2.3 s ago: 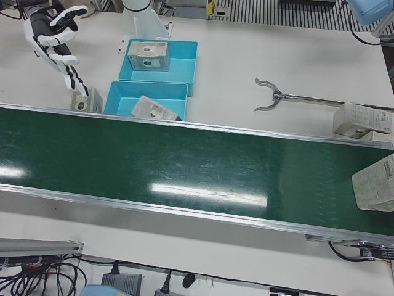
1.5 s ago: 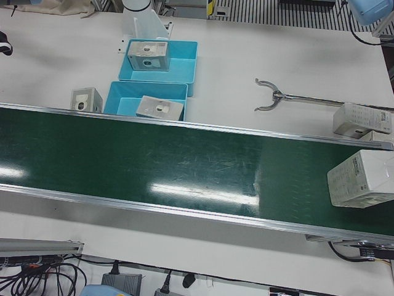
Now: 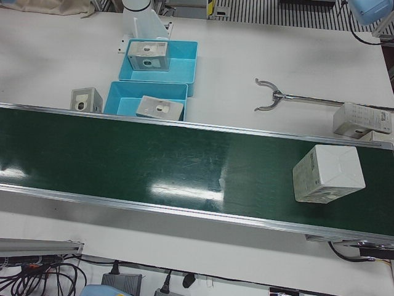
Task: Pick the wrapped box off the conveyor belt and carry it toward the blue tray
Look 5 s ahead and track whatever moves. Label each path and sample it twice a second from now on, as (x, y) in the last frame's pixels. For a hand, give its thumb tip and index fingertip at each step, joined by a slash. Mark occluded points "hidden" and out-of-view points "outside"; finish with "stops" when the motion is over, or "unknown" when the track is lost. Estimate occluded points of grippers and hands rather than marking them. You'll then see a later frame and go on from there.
plastic-wrapped white box: (329, 174) (308, 171) (290, 169) (274, 167) (258, 165) (242, 163) (226, 162) (210, 160) (195, 158) (181, 157) (166, 155)

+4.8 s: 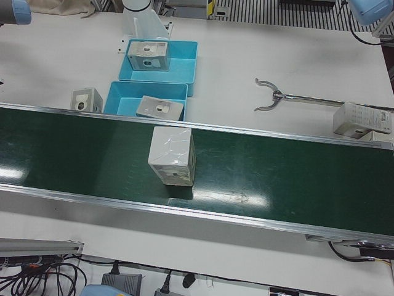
plastic-wrapped white box: (173, 156) (156, 154) (140, 152) (129, 151) (118, 150) (103, 148) (87, 146) (70, 143) (57, 142) (48, 141) (36, 139)
white five-fingered robot hand: outside outside (6, 96)/(0, 154) (8, 96)/(0, 156) (10, 96)/(0, 157) (11, 97)/(0, 159) (12, 98)/(0, 161) (16, 100)/(0, 164) (19, 101)/(1, 165) (20, 102)/(3, 165) (21, 104)/(5, 164)

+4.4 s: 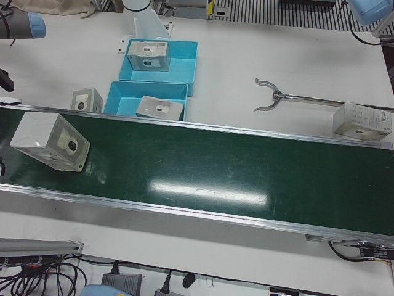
plastic-wrapped white box: (50, 141) (38, 139) (26, 138) (21, 134) (32, 101) (52, 51) (72, 43) (92, 36) (111, 28) (131, 42) (150, 55)
white box with barcode: hidden hidden hidden hidden hidden (393, 190) (387, 187) (380, 184) (374, 181) (362, 179) (349, 177)
white five-fingered robot hand: (20, 101)/(2, 165) (21, 104)/(5, 164) (22, 106)/(7, 163) (20, 107)/(7, 153) (23, 76)/(21, 116) (30, 25)/(42, 65) (51, 20)/(64, 53) (72, 15)/(85, 42) (93, 10)/(106, 31) (100, 7)/(121, 31) (108, 5)/(136, 32)

